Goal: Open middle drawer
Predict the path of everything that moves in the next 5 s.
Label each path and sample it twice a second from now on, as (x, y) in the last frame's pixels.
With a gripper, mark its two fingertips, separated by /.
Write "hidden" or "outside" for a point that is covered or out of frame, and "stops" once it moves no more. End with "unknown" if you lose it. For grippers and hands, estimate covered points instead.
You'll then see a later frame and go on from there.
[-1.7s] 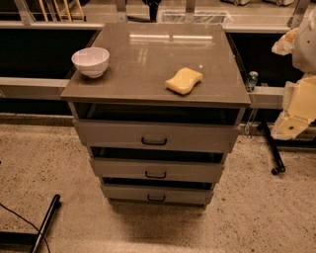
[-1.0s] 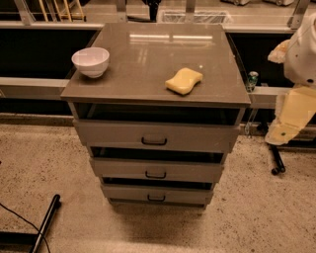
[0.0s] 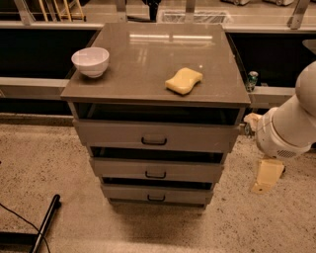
robot gripper: (244, 119)/(253, 191) (241, 122)/(247, 191) (234, 130)/(238, 197) (226, 142)/(227, 206) (217, 154)/(217, 214) (206, 163)/(209, 221) (196, 173)/(200, 227) (195, 171)/(199, 223) (192, 165)/(196, 213) (192, 158)/(195, 203) (193, 154)/(194, 191)

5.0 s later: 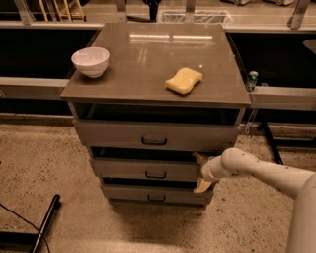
grey drawer with black handle: (156, 165) (156, 165) (156, 166) (156, 166) (156, 168) (156, 168) (156, 168) (156, 169) (156, 172) stops
robot gripper: (193, 154)/(194, 191) (193, 159)/(194, 186) (195, 160)/(197, 194) (195, 162)/(198, 199) (195, 163)/(199, 205) (193, 163)/(199, 207) (189, 164)/(195, 199) (188, 168)/(192, 193) (188, 172)/(193, 195) (188, 168)/(197, 204) (189, 168)/(197, 206)

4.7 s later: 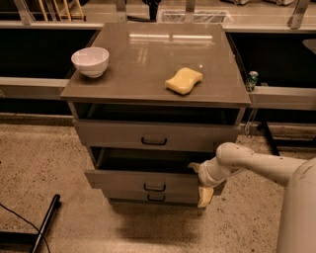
grey drawer with black handle: (156, 172) (156, 173) (156, 173) (155, 174) (155, 177) (155, 179) (155, 179) (155, 179) (155, 180) (155, 180) (155, 182)
robot gripper: (188, 166)/(199, 207) (189, 169)/(196, 206) (190, 172)/(194, 206) (190, 176)/(192, 205) (188, 184)/(191, 207) (187, 184)/(192, 215) (188, 174)/(196, 223) (188, 176)/(196, 223) (188, 180)/(194, 217) (187, 186)/(191, 207) (187, 193)/(190, 207)

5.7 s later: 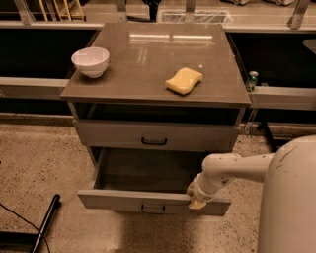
grey drawer with black handle: (155, 182) (155, 182) (155, 182) (154, 183) (154, 185) (154, 189) stops
robot gripper: (187, 193)/(190, 207) (188, 190)/(193, 216) (188, 189)/(197, 224) (187, 191)/(197, 226) (187, 197)/(192, 220) (188, 208)/(192, 224) (188, 209)/(192, 225) (185, 200)/(193, 227) (181, 186)/(199, 236) (182, 185)/(196, 222) (184, 184)/(193, 208)

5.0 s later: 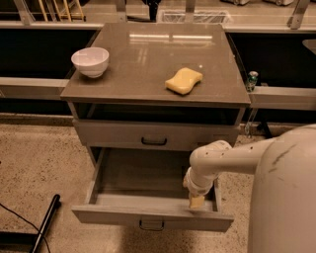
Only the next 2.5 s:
grey drawer with black handle: (154, 189) (154, 189) (154, 189) (154, 192) (153, 196) (153, 198)
robot gripper: (184, 184)/(193, 208) (187, 192)/(191, 200) (191, 196)/(194, 204) (189, 189)/(197, 214) (190, 183)/(200, 221) (190, 181)/(202, 226)

